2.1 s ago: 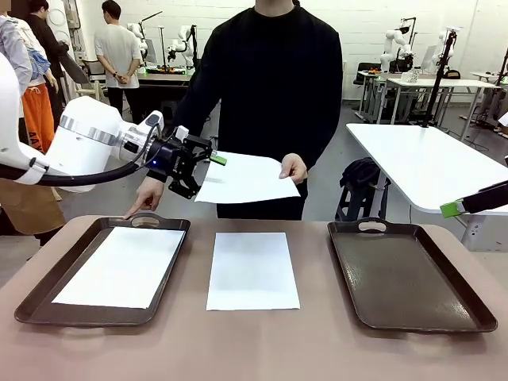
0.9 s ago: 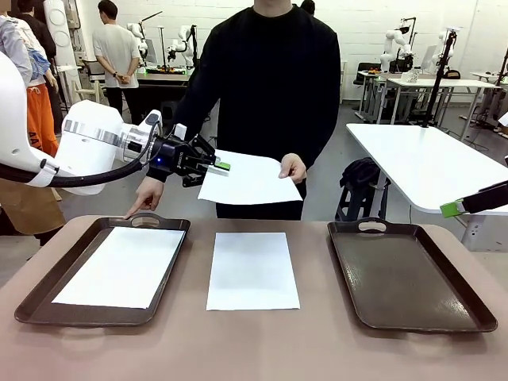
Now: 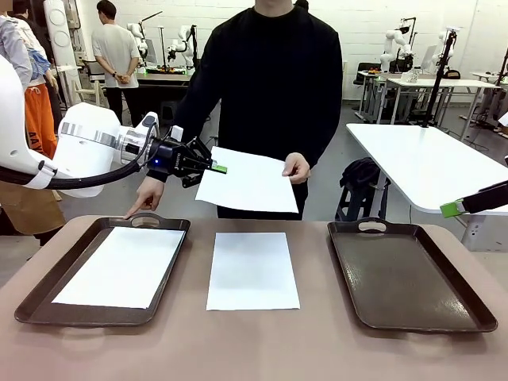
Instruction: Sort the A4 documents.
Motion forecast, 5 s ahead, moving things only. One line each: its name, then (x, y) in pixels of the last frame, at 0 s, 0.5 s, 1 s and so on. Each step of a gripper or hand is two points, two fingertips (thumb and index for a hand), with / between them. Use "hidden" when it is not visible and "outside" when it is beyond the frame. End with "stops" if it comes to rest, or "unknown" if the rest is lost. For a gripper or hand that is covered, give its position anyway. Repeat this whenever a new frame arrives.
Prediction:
white A4 sheet: (246, 181) (245, 185) (245, 187) (245, 187) (241, 187) (219, 186) (189, 189) (160, 199) (155, 214) (139, 226) (128, 243)
hand on the right: (283, 175)/(290, 179) (285, 176)/(289, 182) (285, 178)/(288, 183) (285, 177)/(289, 183) (287, 180)/(290, 186) (291, 197)/(297, 201) (298, 209)/(304, 212) (305, 212)/(309, 216) stops
robot's left gripper: (227, 173)/(226, 173) (226, 173)/(226, 173) (226, 173)/(226, 173) (226, 173)/(226, 173) (226, 173)/(226, 173) (225, 172)/(225, 172) (182, 168)/(182, 169) (159, 177)/(159, 177) (150, 192)/(150, 192) (130, 203)/(129, 203) (118, 217)/(118, 218)

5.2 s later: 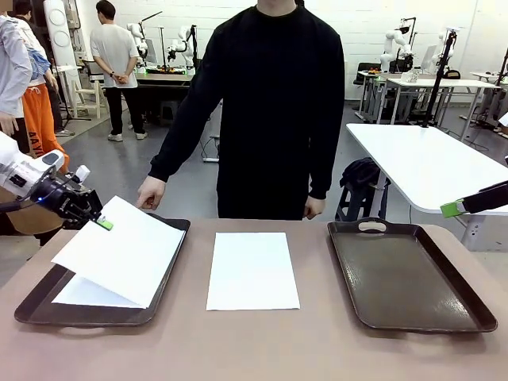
white A4 sheet: (123, 250) (125, 257) (123, 259) (120, 261) stops
hand on the left: (153, 209)/(128, 216) (153, 209)/(128, 216) (153, 209)/(128, 216) (153, 209)/(127, 216) (173, 206)/(155, 211) (197, 205)/(188, 208) (207, 209)/(199, 212) (217, 213)/(210, 217) (216, 214)/(209, 217) stops
robot's left gripper: (111, 228)/(111, 228) (113, 236)/(113, 236) (118, 239)/(110, 245) (107, 231)/(85, 241) (107, 229)/(79, 237) (108, 224)/(80, 231) (109, 226)/(80, 234) (109, 226)/(80, 233) (112, 222)/(84, 228) (118, 192)/(93, 187) (100, 198)/(83, 184)

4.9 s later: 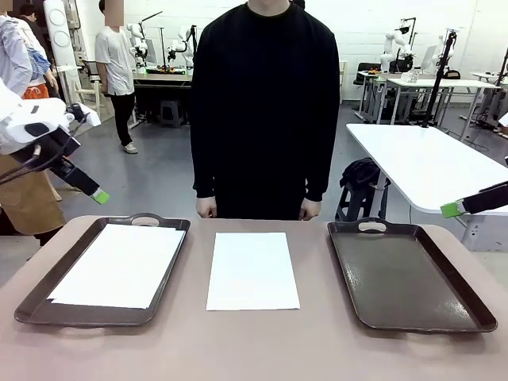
white A4 sheet: (252, 271) (252, 271) (252, 271) (252, 271) (251, 271) (253, 252) (255, 233) (250, 228) (244, 223) (246, 220) (247, 218)
hand on the left: (214, 216)/(206, 218) (215, 216)/(208, 218) (221, 214)/(212, 217) (217, 223)/(203, 235) (223, 233)/(207, 244) (219, 223)/(210, 231) (216, 213)/(213, 219) (216, 207)/(212, 213) (216, 201)/(211, 207) (222, 198)/(215, 204) (224, 198)/(216, 203)
hand on the right: (300, 218)/(306, 221) (298, 218)/(304, 221) (290, 214)/(296, 217) (280, 218)/(290, 234) (275, 225)/(286, 241) (274, 219)/(283, 235) (273, 214)/(280, 229) (274, 208)/(281, 219) (274, 203)/(282, 210) (278, 200)/(286, 204) (279, 199)/(286, 202)

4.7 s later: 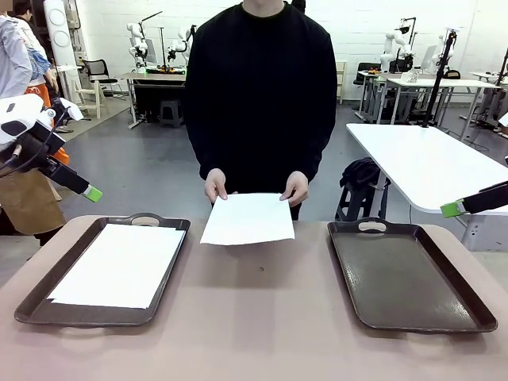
white A4 sheet: (248, 219) (247, 217) (245, 215) (244, 214) (242, 213) (244, 211) (245, 210) (247, 209) (236, 207) stops
hand on the left: (225, 198)/(218, 203) (222, 198)/(215, 202) (218, 198)/(211, 203) (214, 199)/(207, 203) (210, 199)/(202, 203) (215, 196)/(207, 200) (220, 193)/(211, 197) (225, 190)/(216, 194) (215, 189)/(206, 192) stops
hand on the right: (281, 199)/(288, 202) (278, 199)/(285, 202) (309, 205)/(323, 209) (340, 210)/(360, 216) (371, 216)/(398, 223) (368, 216)/(396, 224) (365, 216)/(394, 224) (362, 216)/(392, 225) stops
robot's right gripper: (463, 206)/(444, 212) (463, 206)/(444, 212) (463, 206)/(444, 212) (463, 206)/(444, 212) (463, 206)/(444, 212) (463, 206)/(444, 212) (463, 206)/(444, 212) (447, 212)/(428, 216) (383, 229)/(373, 215) (341, 233)/(328, 210) (308, 230)/(301, 200)

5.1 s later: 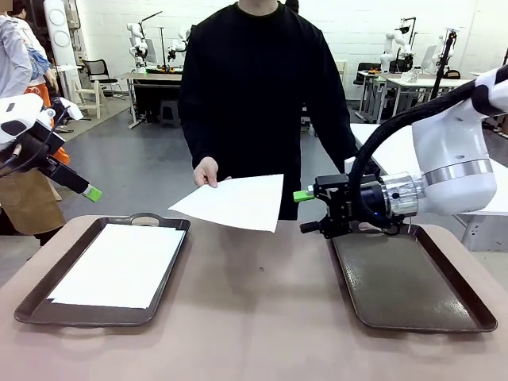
white A4 sheet: (237, 203) (239, 202) (240, 203) (240, 204) (241, 205) (239, 205) (238, 207) (247, 213) (251, 216) stops
hand on the left: (215, 187)/(205, 190) (216, 187)/(205, 190) (216, 187)/(206, 190) (217, 188)/(206, 191) (217, 188)/(206, 192) (217, 189)/(206, 192) (217, 190)/(204, 194) (213, 199)/(207, 204) (206, 211)/(204, 216) (207, 215)/(203, 219) (211, 215)/(205, 218)
robot's right gripper: (302, 229)/(296, 199) (278, 224)/(272, 190) (271, 216)/(267, 182) (267, 218)/(265, 184) (261, 210)/(260, 191) (260, 204)/(259, 199) (259, 203)/(259, 202) stops

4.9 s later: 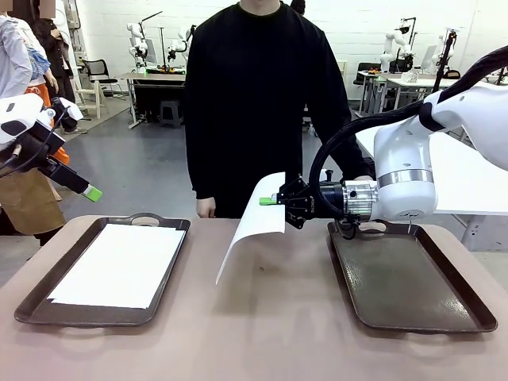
white A4 sheet: (251, 216) (268, 212) (331, 212) (351, 219) (360, 234) (369, 244) (379, 253) (388, 259) (389, 262) (388, 265) (389, 268)
hand on the left: (212, 215)/(206, 218) (206, 215)/(201, 218) (207, 216)/(202, 218) (207, 216)/(202, 218) (208, 216)/(202, 218) (235, 189)/(232, 198) (256, 106)/(254, 112) (264, 6)/(259, 1) outside outside (223, 215)/(216, 219)
robot's right gripper: (259, 204)/(259, 203) (280, 200)/(280, 200) (340, 201)/(340, 201) (355, 208)/(355, 208) (369, 220)/(369, 220) (381, 237)/(381, 236) (394, 243)/(394, 242) (406, 253)/(406, 253) (406, 256)/(406, 256) (410, 260)/(402, 254) (430, 258)/(408, 250)

